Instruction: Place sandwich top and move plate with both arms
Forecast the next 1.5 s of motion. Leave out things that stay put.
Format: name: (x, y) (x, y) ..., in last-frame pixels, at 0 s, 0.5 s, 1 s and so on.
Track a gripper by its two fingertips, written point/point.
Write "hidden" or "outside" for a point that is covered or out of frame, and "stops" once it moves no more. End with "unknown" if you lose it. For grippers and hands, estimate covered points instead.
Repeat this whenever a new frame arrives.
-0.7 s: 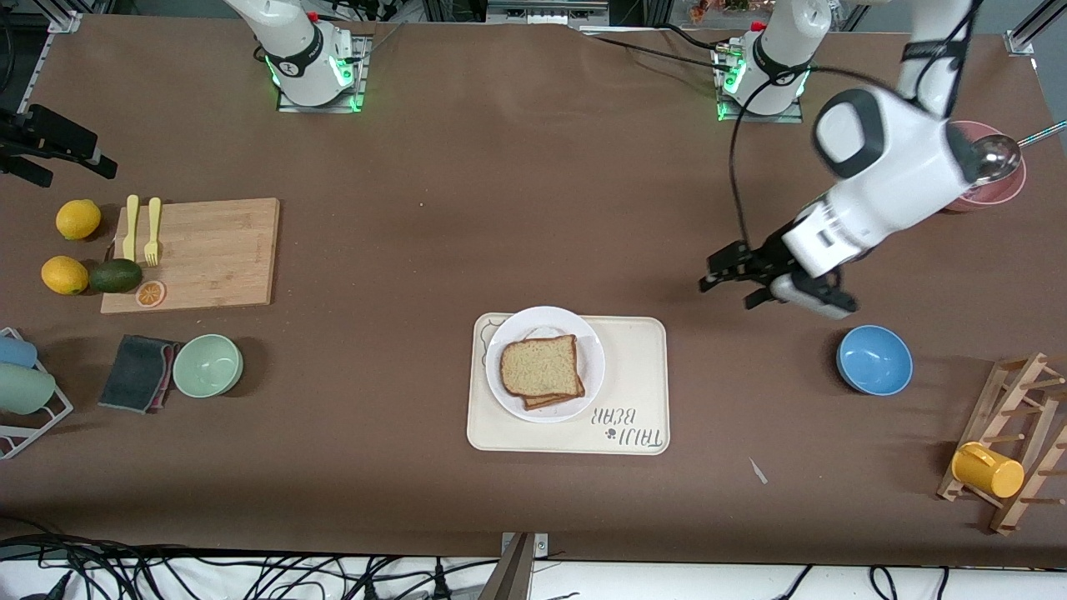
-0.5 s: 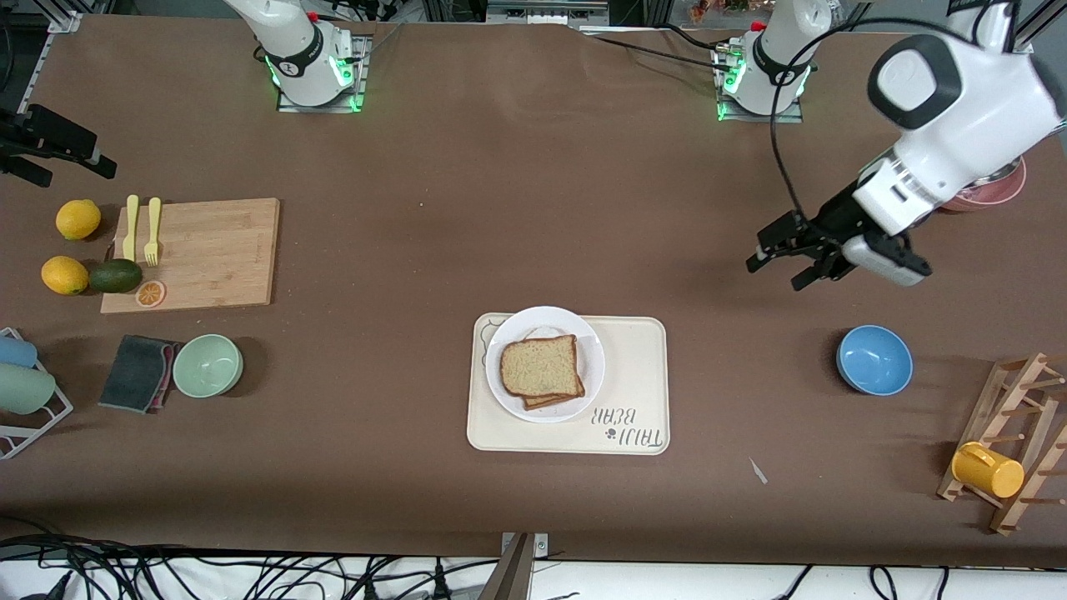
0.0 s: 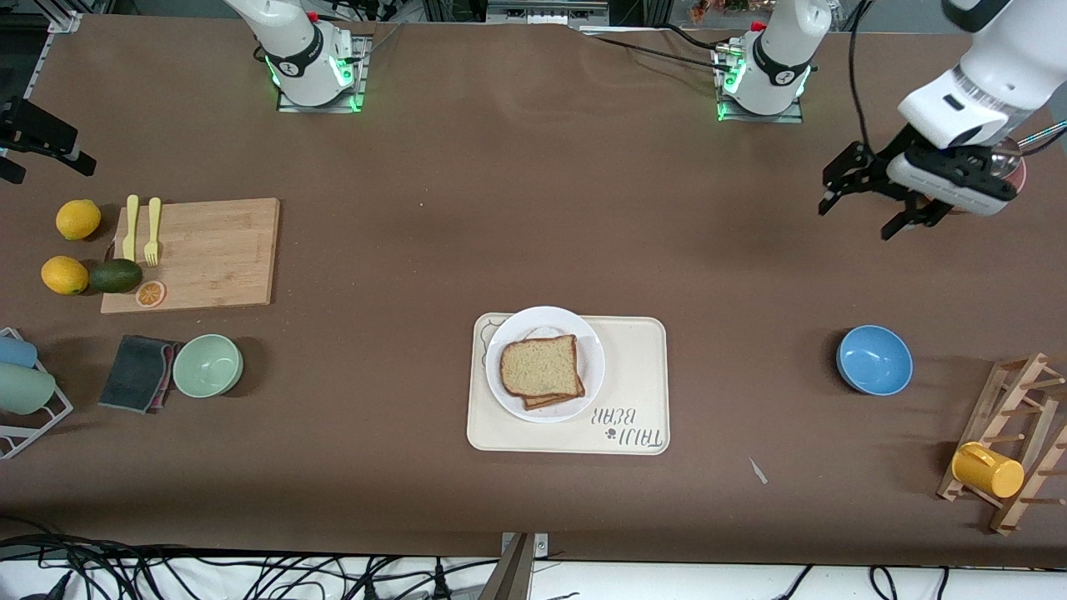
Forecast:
robot's left gripper: (822, 213)/(879, 236) (894, 170)/(960, 191) (911, 155)/(980, 177) (911, 186)/(981, 208)
robot's right gripper: (27, 177)/(92, 170) (1, 175)/(76, 171) (30, 191)/(104, 186) (42, 196)/(115, 190)

